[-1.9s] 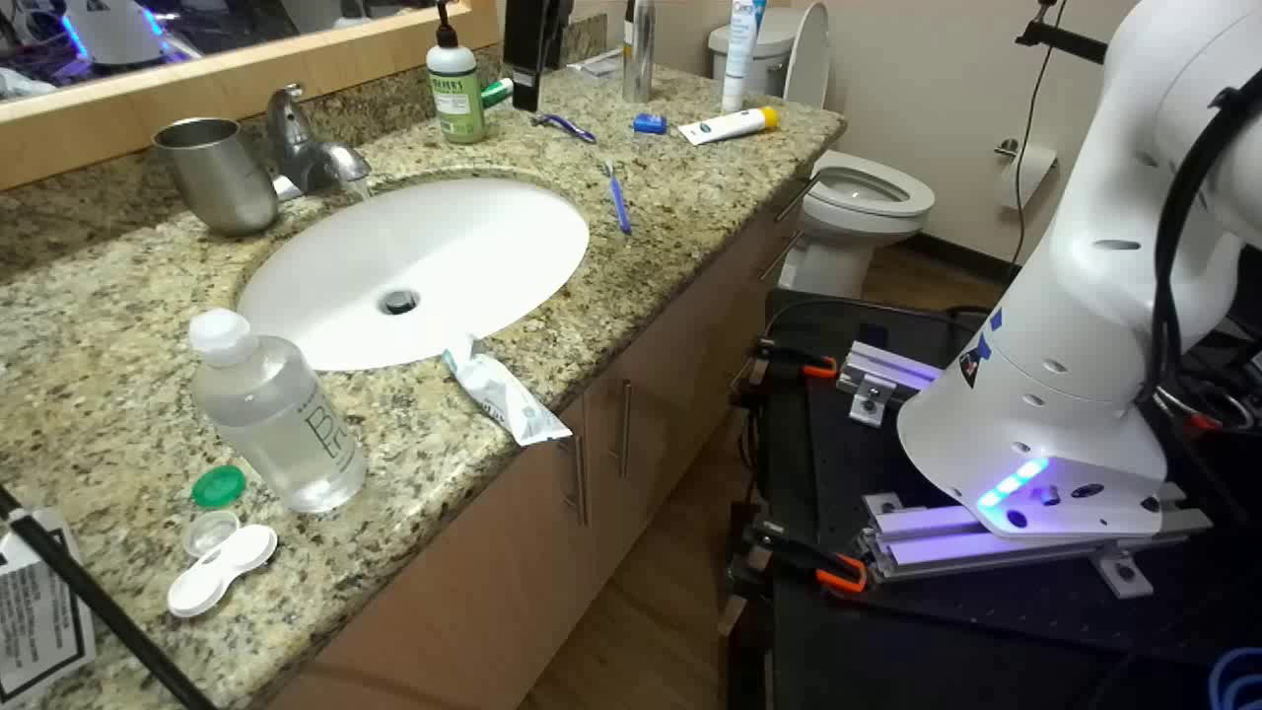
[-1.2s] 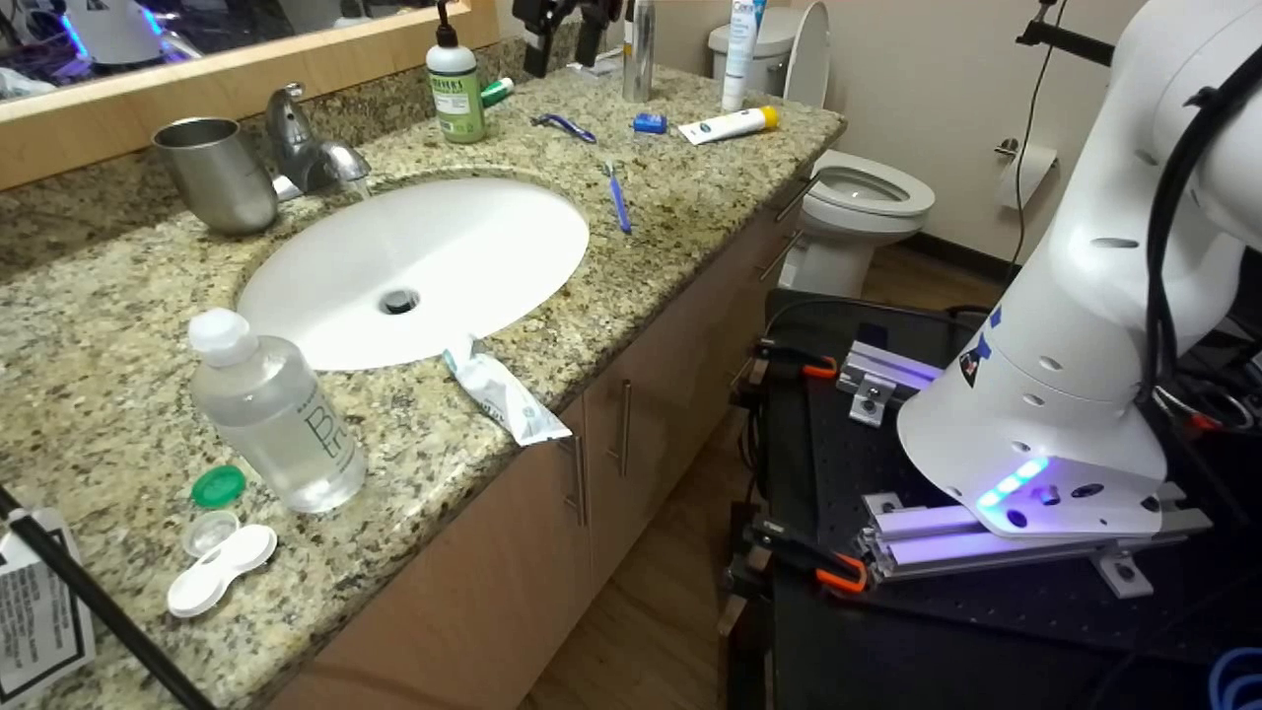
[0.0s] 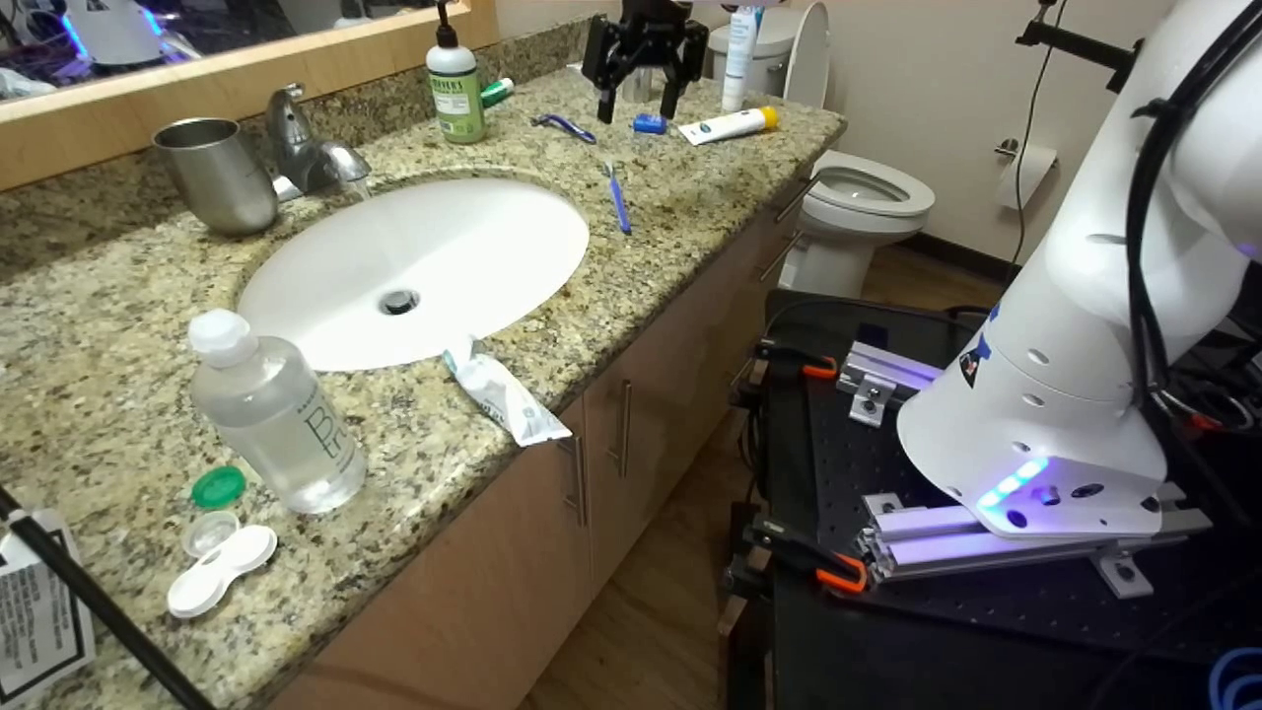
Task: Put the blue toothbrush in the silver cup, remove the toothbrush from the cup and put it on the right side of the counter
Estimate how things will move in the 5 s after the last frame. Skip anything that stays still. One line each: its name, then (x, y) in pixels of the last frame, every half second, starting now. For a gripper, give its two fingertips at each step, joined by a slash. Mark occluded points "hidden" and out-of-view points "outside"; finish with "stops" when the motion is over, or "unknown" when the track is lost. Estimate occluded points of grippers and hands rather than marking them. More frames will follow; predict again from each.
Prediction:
blue toothbrush: (617, 199) (617, 199) (617, 199) (617, 199) (617, 199) (617, 199) (617, 199) (617, 199) (620, 199) (625, 191) (582, 151)
gripper: (663, 115)/(608, 121) (659, 147)/(599, 150) (655, 169)/(595, 173) (656, 164)/(597, 168) (655, 166)/(597, 171) (651, 164)/(593, 168) (650, 164)/(592, 169) (651, 171)/(595, 177) (639, 176)/(609, 179) (625, 175)/(622, 175) (572, 109)/(569, 109)

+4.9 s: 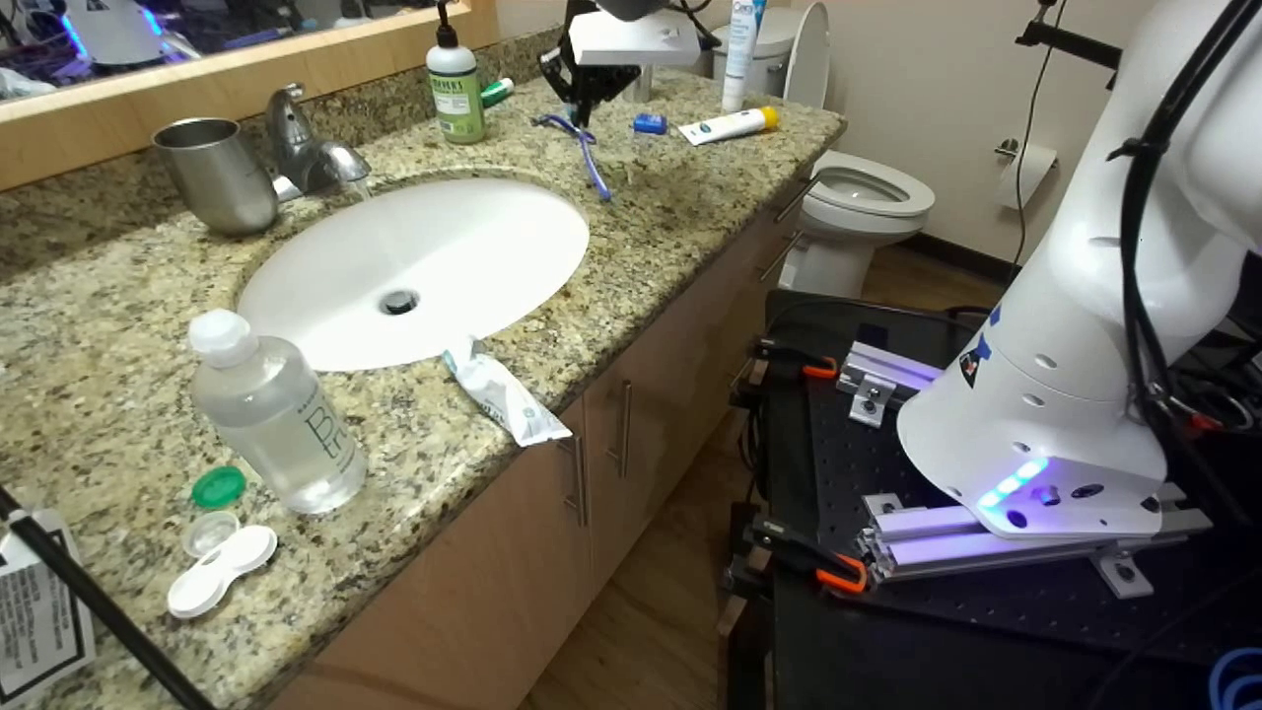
blue toothbrush: (590, 158) (532, 105) (475, 52) (422, 2) hidden hidden hidden hidden hidden (150, 29) (157, 42)
gripper: (580, 123)/(577, 123) (528, 32)/(524, 33) outside outside outside outside outside outside outside outside outside

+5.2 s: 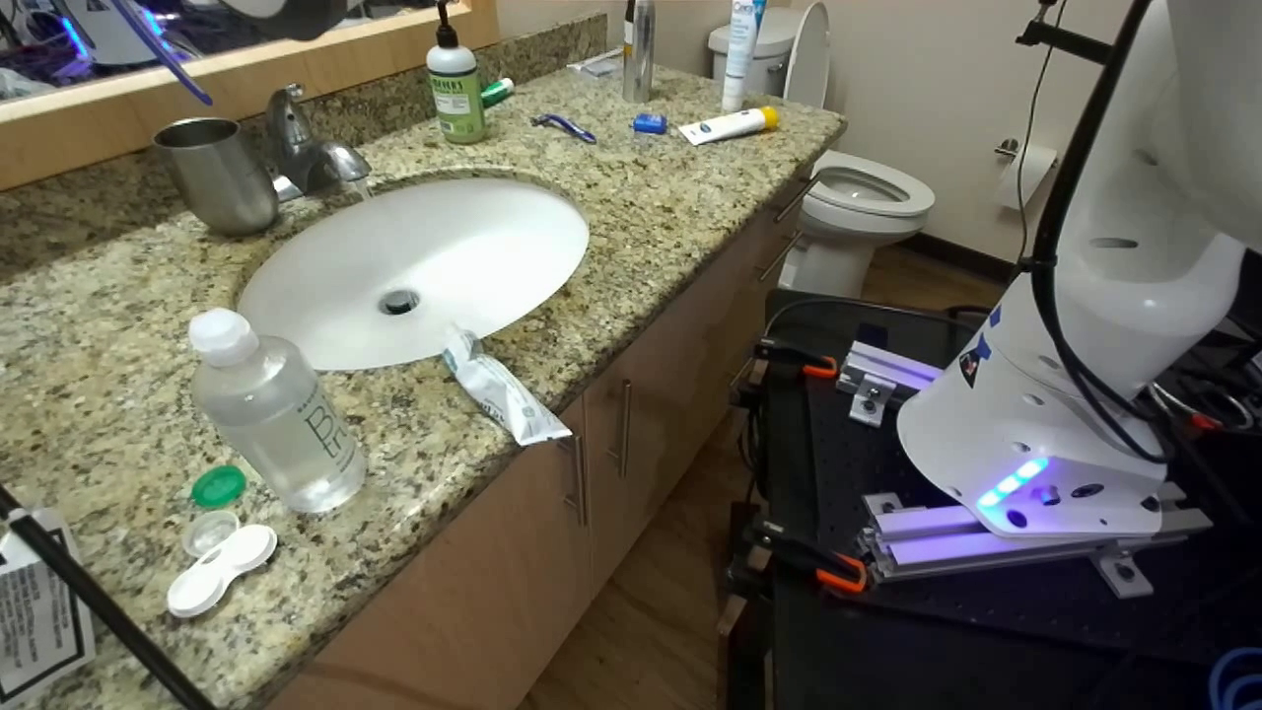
blue toothbrush: (154, 43) (150, 58) (156, 65) (169, 87) (160, 101) (153, 103) stops
gripper: outside outside outside (109, 20)/(105, 22) (100, 28)/(90, 33) (167, 26)/(118, 50) outside outside outside outside (188, 71)/(110, 117)

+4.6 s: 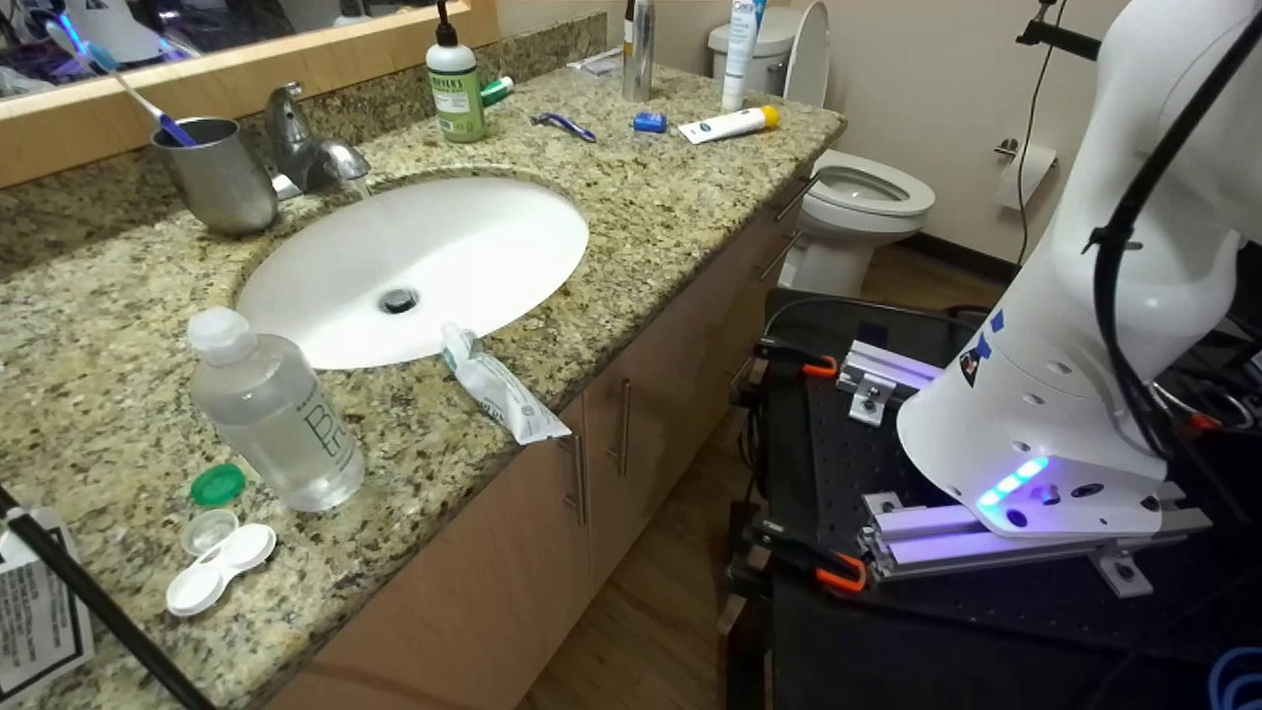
blue toothbrush: (150, 106) (150, 106) (150, 106) (150, 106) (150, 106) (150, 106) (150, 106) (154, 108) (150, 106) (83, 75) hidden
gripper: outside/(157, 21) (184, 70)/(106, 116) (186, 72)/(112, 117) (182, 68)/(109, 112) (177, 68)/(105, 111) (171, 71)/(100, 116) (166, 84)/(105, 122) (150, 100)/(125, 115) (131, 96)/(126, 99) (24, 5)/(17, 8) outside

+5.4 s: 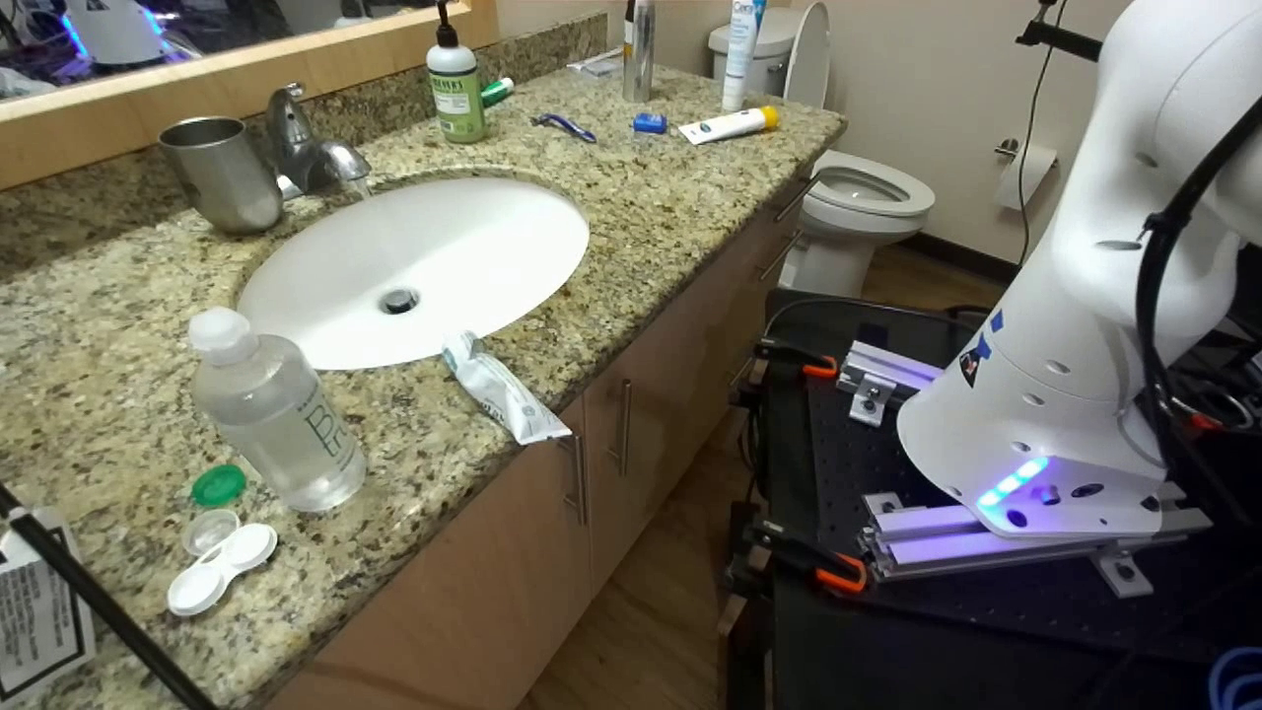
blue toothbrush: hidden hidden (601, 20) (593, 56) (592, 100) (606, 118) (603, 126) (602, 146) (590, 158) stops
gripper: outside outside outside (593, 14)/(588, 13) (594, 76)/(590, 76) (610, 96)/(606, 97) (606, 108)/(602, 109) (604, 114)/(600, 115) (592, 152)/(588, 154) (596, 147)/(574, 153) (613, 111)/(562, 131)

